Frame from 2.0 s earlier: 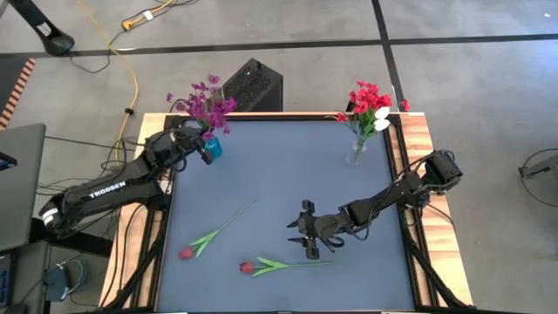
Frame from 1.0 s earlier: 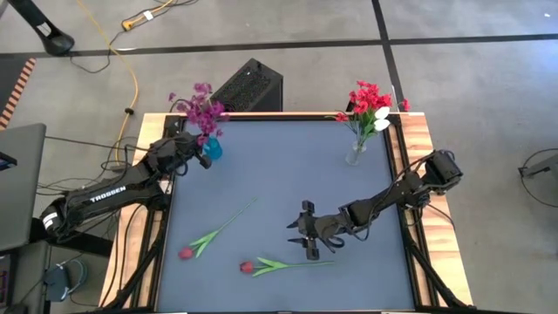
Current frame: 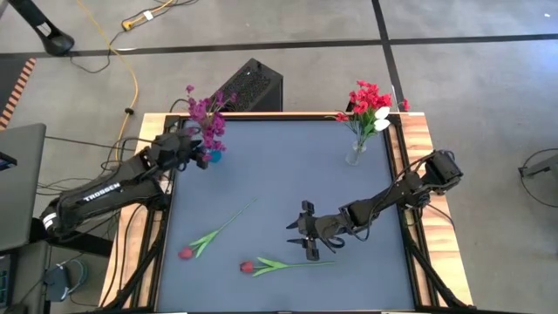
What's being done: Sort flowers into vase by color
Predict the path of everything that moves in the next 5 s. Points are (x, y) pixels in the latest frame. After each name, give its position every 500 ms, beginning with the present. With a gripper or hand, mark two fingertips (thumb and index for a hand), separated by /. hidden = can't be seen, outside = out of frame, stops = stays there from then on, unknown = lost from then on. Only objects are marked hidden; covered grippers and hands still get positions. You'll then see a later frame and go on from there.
red tulip with green stem: (212, 234) (212, 234) (212, 234) (212, 234) (208, 234) (214, 236) (219, 237) (219, 237) (218, 234) (216, 229) (214, 222)
robot's left gripper: (202, 141)/(208, 144) (206, 167)/(210, 170) (209, 208)/(211, 214) (216, 221)/(219, 228) (221, 226)/(222, 232) (237, 235)/(237, 235) (243, 233)/(243, 233) (243, 234)/(243, 234) (243, 232)/(243, 232) (246, 232)/(245, 238) (246, 215)/(245, 225)
robot's right gripper: (287, 242)/(287, 229) (287, 242)/(287, 229) (287, 240)/(286, 228) (287, 240)/(286, 228) (287, 240)/(286, 227) (282, 242)/(280, 229) (269, 237)/(267, 226) (270, 227)/(268, 218) (271, 226)/(270, 224) (277, 235)/(277, 235) (269, 253)/(269, 253)

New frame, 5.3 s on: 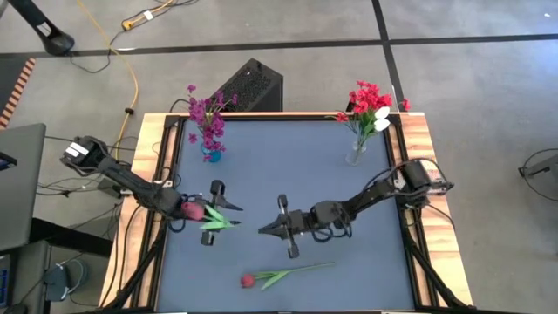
red tulip with green stem: (212, 218) (221, 198) (212, 200) (207, 179) (186, 158) (166, 138) (162, 126) (163, 119) (168, 114) (175, 113) (177, 113)
robot's left gripper: (242, 212)/(240, 222) (244, 211)/(243, 221) (242, 213)/(242, 214) (237, 193)/(237, 193) (214, 172)/(214, 172) (197, 156)/(197, 156) (184, 138)/(184, 138) (183, 130)/(183, 130) (187, 126)/(187, 126) (192, 124)/(192, 124) (193, 128)/(193, 128)
robot's right gripper: (259, 232)/(259, 232) (253, 220)/(253, 220) (252, 218)/(252, 217) (252, 219)/(252, 209) (259, 225)/(259, 211) (264, 228)/(264, 215) stops

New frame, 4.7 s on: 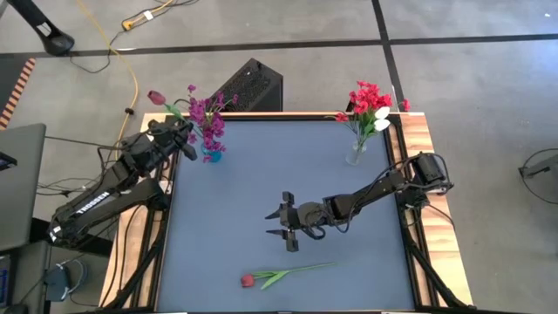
red tulip with green stem: (174, 112) (179, 114) (190, 120) (191, 126) (190, 131) (192, 135) (197, 136) (197, 141) stops
human hand: outside outside outside outside outside outside (473, 212)/(475, 222) (465, 146)/(468, 155) (449, 71)/(452, 79) outside outside
robot's left gripper: (193, 124)/(193, 124) (194, 127)/(194, 127) (202, 136)/(202, 136) (201, 135)/(204, 137) (199, 139)/(202, 141) (195, 156)/(197, 158) (178, 185)/(180, 188) (179, 191)/(180, 195) (185, 198)/(184, 201) (186, 200)/(185, 201) (193, 211)/(192, 212)
robot's right gripper: (266, 232)/(266, 219) (266, 232)/(266, 219) (266, 232)/(266, 219) (267, 233)/(266, 221) (268, 233)/(267, 220) (274, 231)/(274, 218) (276, 234)/(275, 221) (278, 236)/(277, 223) (284, 252)/(281, 239) (296, 269)/(292, 256) (296, 274)/(293, 261)

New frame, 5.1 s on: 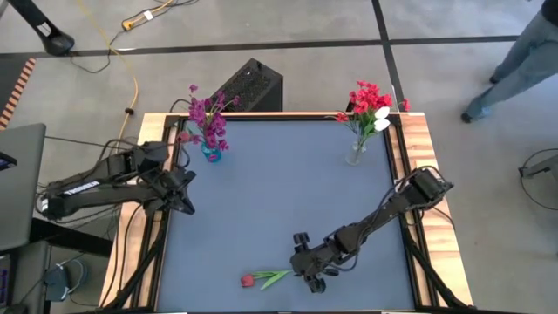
red tulip with green stem: (279, 275) (275, 256) (271, 237) (262, 219) (235, 203) (233, 200) (232, 197) (235, 195) (238, 186) (239, 183) (243, 186)
robot's left gripper: (193, 212)/(192, 213) (193, 219)/(192, 220) (197, 218)/(196, 219) (215, 230)/(214, 231) (223, 218)/(222, 220) (243, 207)/(241, 218) (252, 216)/(250, 227) (248, 210)/(247, 218) (249, 200)/(249, 208) (250, 200)/(250, 206) (249, 205)/(249, 205)
robot's right gripper: (296, 276)/(292, 263) (302, 274)/(301, 268) (297, 249)/(297, 249) (276, 229)/(276, 229) (243, 217)/(243, 217) (240, 207)/(240, 207) (240, 207)/(240, 206) (244, 204)/(244, 204) (244, 199)/(244, 199) (244, 196)/(244, 196) (241, 210)/(240, 204)

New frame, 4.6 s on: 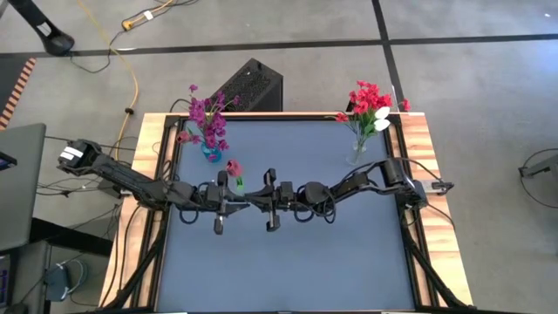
red tulip with green stem: (239, 182) (244, 187) (250, 192) (252, 194) (256, 173) (259, 139) (256, 125) (249, 125) (242, 125) (237, 124) (234, 125)
robot's left gripper: (250, 201)/(250, 205) (249, 208)/(249, 208) (245, 215)/(245, 215) (245, 215)/(245, 215) (239, 207)/(238, 211) (218, 191)/(219, 195) (217, 195)/(219, 199) (217, 195)/(218, 199) (217, 190)/(219, 194) (219, 179)/(220, 183) (216, 181)/(218, 185)
robot's right gripper: (244, 196)/(244, 196) (241, 214)/(239, 206) (241, 220)/(239, 208) (240, 215)/(240, 211) (239, 193)/(239, 192) (230, 144)/(231, 144) (225, 131)/(226, 131) (222, 131)/(223, 130) (221, 133)/(222, 132) stops

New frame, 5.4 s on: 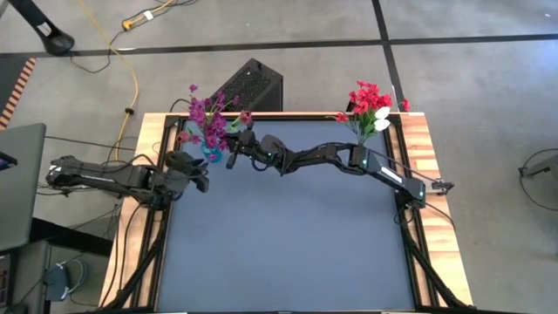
red tulip with green stem: (195, 141) (195, 141) (195, 141) (196, 141) (201, 141) (199, 140) (193, 131) (187, 122) stops
red tulip with green stem: (234, 127) (234, 126) (234, 127) (234, 127) (233, 127) (232, 128) (229, 128) (225, 126) (225, 127) (229, 136) (227, 146)
robot's left gripper: (205, 160)/(208, 163) (201, 158)/(208, 163) (203, 149)/(212, 155) (203, 143)/(212, 150) (207, 143)/(215, 150) (208, 144)/(212, 147) stops
robot's right gripper: (218, 133)/(218, 132) (219, 130)/(219, 129) (219, 130)/(219, 130) (219, 131)/(219, 130) (219, 131)/(219, 130) (218, 132)/(219, 131) (218, 134)/(219, 134) (216, 132)/(216, 131) (214, 130)/(214, 129) (213, 135)/(214, 133) (213, 145)/(216, 135)

